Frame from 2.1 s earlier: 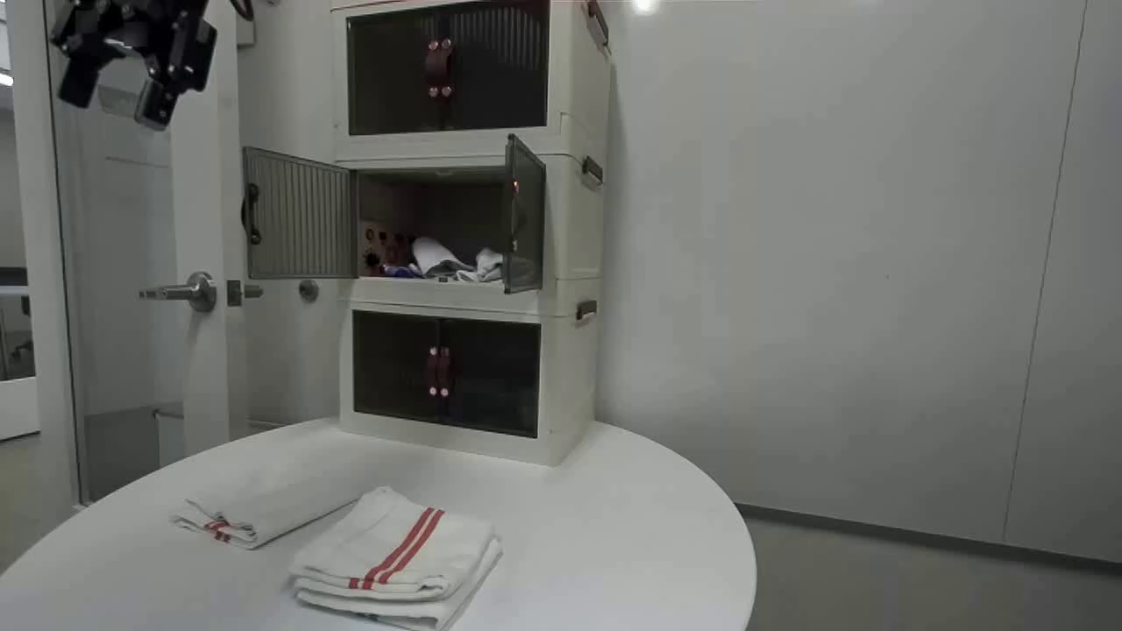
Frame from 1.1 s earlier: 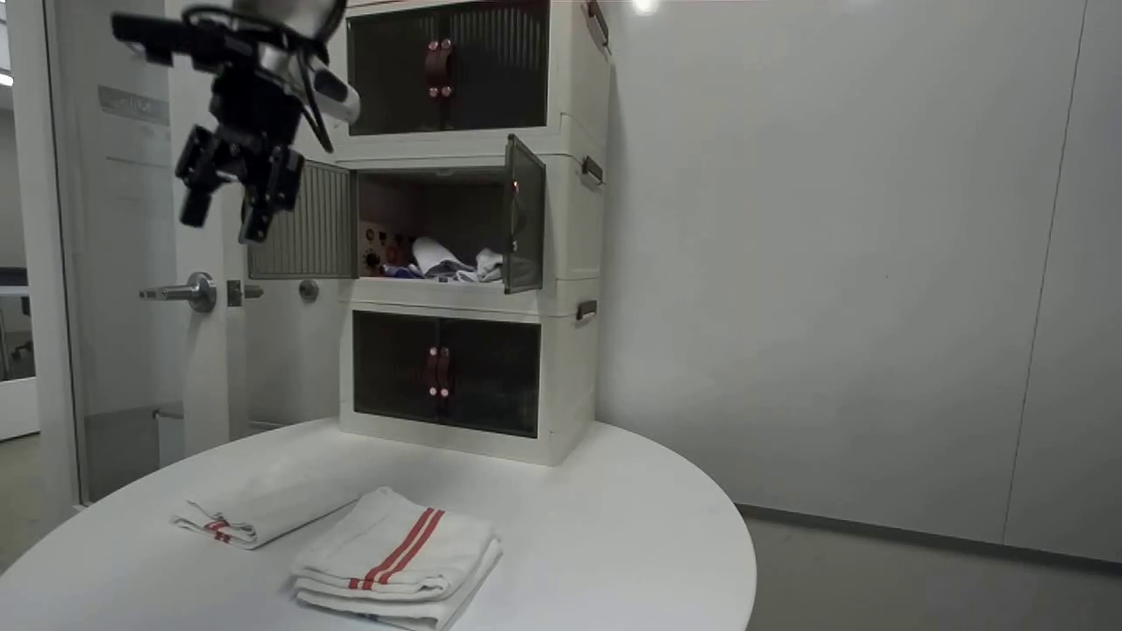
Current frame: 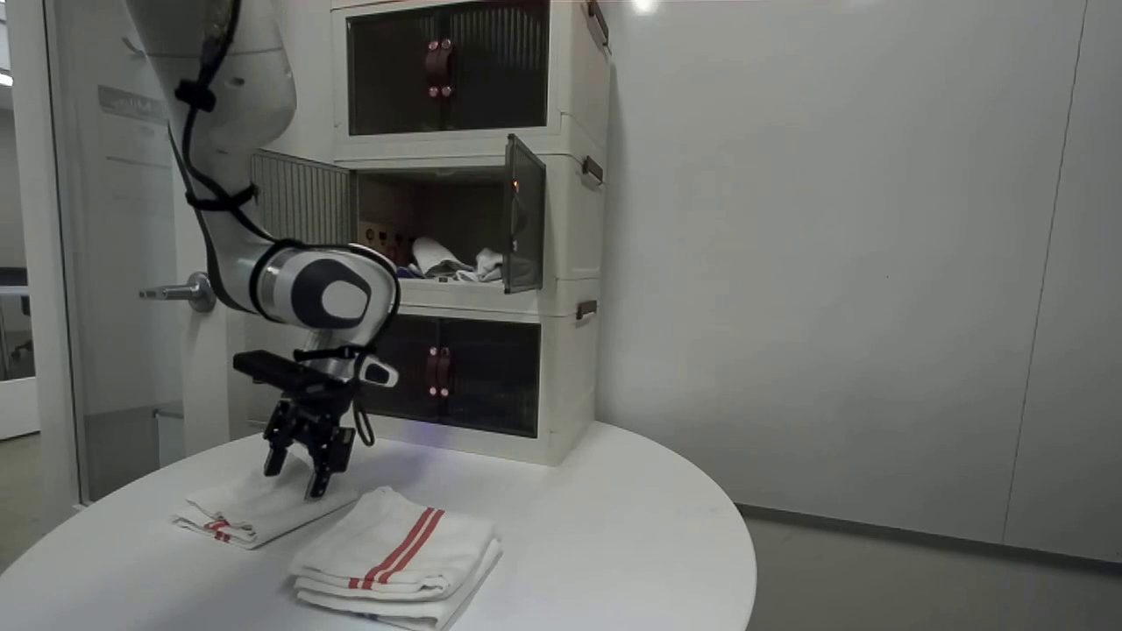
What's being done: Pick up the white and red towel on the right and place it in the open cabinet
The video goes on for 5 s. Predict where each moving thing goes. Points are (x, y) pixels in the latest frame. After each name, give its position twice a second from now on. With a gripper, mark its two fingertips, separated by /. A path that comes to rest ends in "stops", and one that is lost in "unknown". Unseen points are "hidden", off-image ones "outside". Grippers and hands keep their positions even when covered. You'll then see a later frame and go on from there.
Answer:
gripper: (313, 500)/(274, 479) (321, 502)/(290, 484) (292, 521)/(276, 512) (287, 528)/(254, 511) (257, 537)/(228, 520) (257, 521)/(237, 507) (251, 539)/(243, 535) (248, 536)/(247, 536) (267, 510)/(266, 509) (271, 490)/(270, 489) (270, 497)/(250, 489)

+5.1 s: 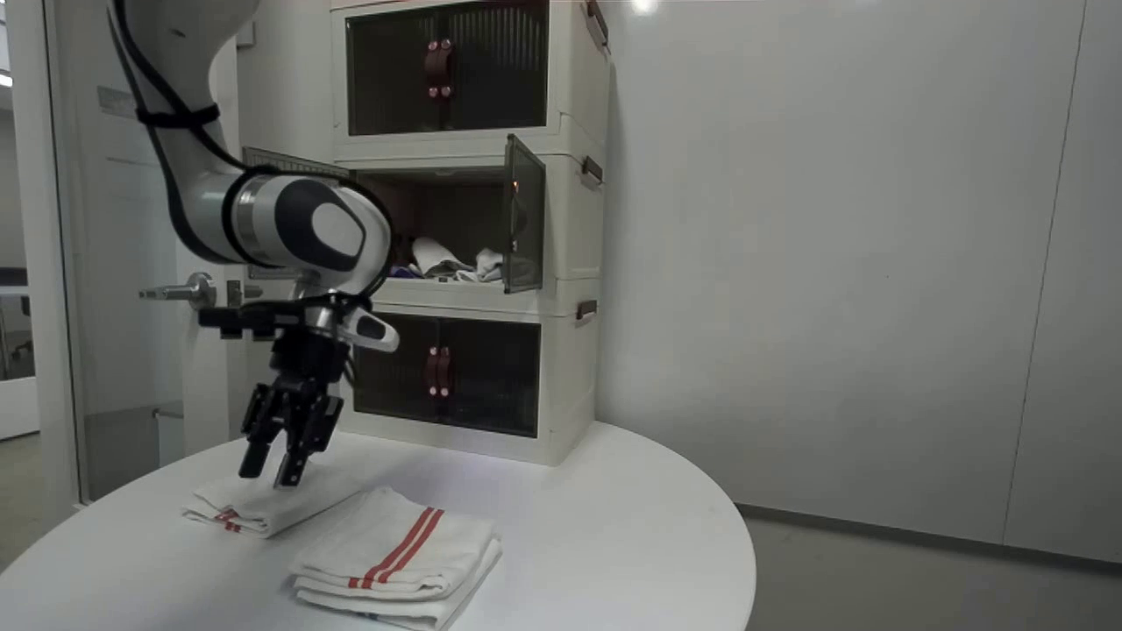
white towel with two red stripes: (393, 545) (393, 545) (393, 545) (393, 545) (394, 545) (393, 544) (381, 539) (373, 508) (377, 451) (382, 391) (407, 290)
white towel with blue stripes: (398, 568) (398, 568) (398, 568) (398, 568) (398, 568) (396, 568) (386, 568) (376, 568) stops
gripper: (282, 493)/(252, 482) (344, 484)/(275, 474) (352, 518)/(289, 509) (353, 553)/(311, 545) (356, 551)/(333, 547) (363, 543)/(337, 537) (351, 538)/(345, 537) (332, 500)/(327, 497) (335, 447)/(331, 444) (361, 364)/(358, 361) (372, 269)/(368, 267)

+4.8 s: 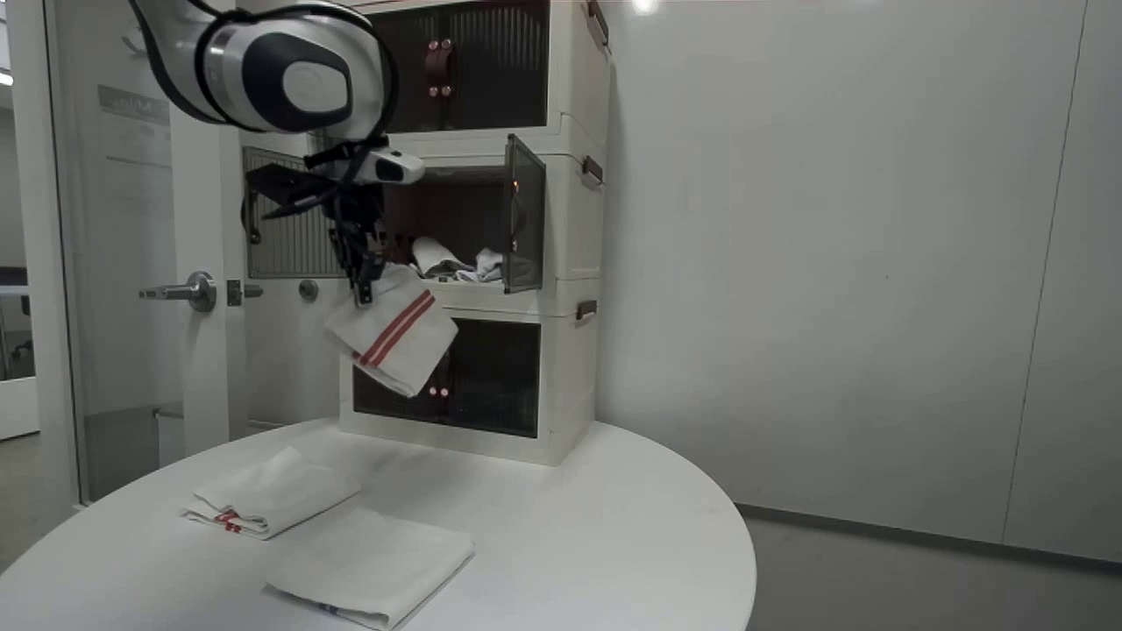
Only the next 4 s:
white towel with two red stripes: (393, 330) (430, 235) (486, 191) (503, 237) (507, 242) (496, 243) (491, 259) stops
gripper: (365, 306)/(361, 304) (406, 220)/(401, 218) (472, 178)/(468, 178) (498, 228)/(494, 227) (503, 237)/(499, 237) (475, 246)/(460, 245) (463, 246)/(432, 244) (404, 297)/(367, 289) (304, 342)/(264, 330)

